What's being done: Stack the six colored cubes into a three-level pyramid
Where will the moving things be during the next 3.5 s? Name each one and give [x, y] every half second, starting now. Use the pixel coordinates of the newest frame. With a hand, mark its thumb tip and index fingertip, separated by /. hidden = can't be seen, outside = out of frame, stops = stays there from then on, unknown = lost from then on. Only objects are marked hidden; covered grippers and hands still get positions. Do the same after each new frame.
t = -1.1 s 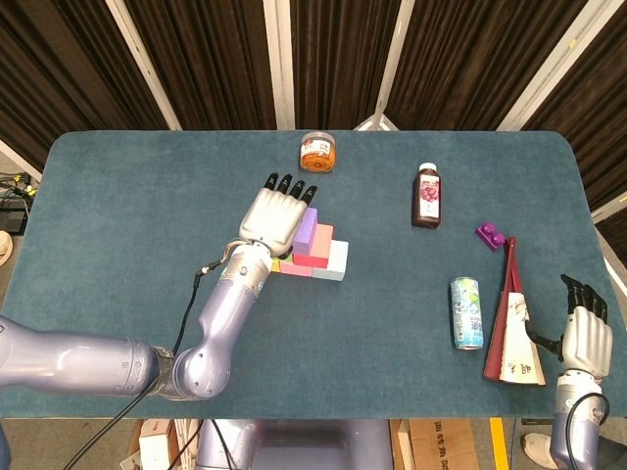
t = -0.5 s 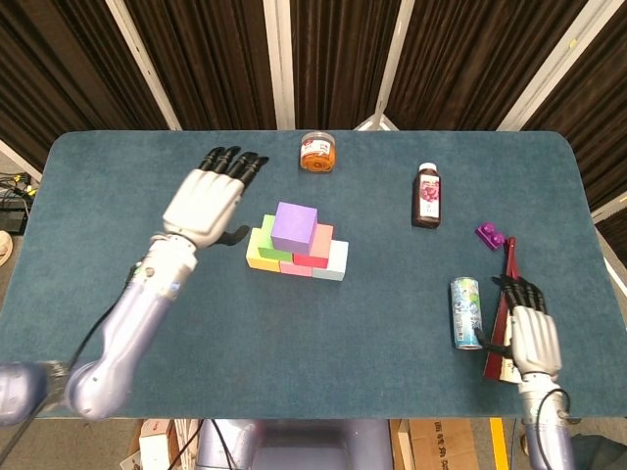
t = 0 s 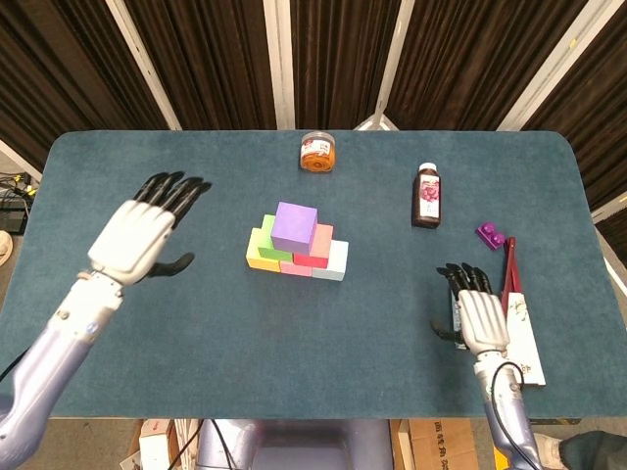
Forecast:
left robot hand: [192, 255]/[211, 183] [117, 290]/[116, 224] [108, 301]/[100, 239] [101, 310]/[85, 250] [96, 307]/[78, 248] [96, 309]/[82, 250] [100, 320]/[89, 261] [99, 331]/[91, 271]
right robot hand: [432, 322]/[437, 269] [404, 316]/[405, 264] [381, 314]/[381, 263] [360, 313]/[357, 262] [343, 314]/[340, 264] [349, 311]/[348, 263] [393, 318]/[397, 265] [438, 324]/[446, 266]

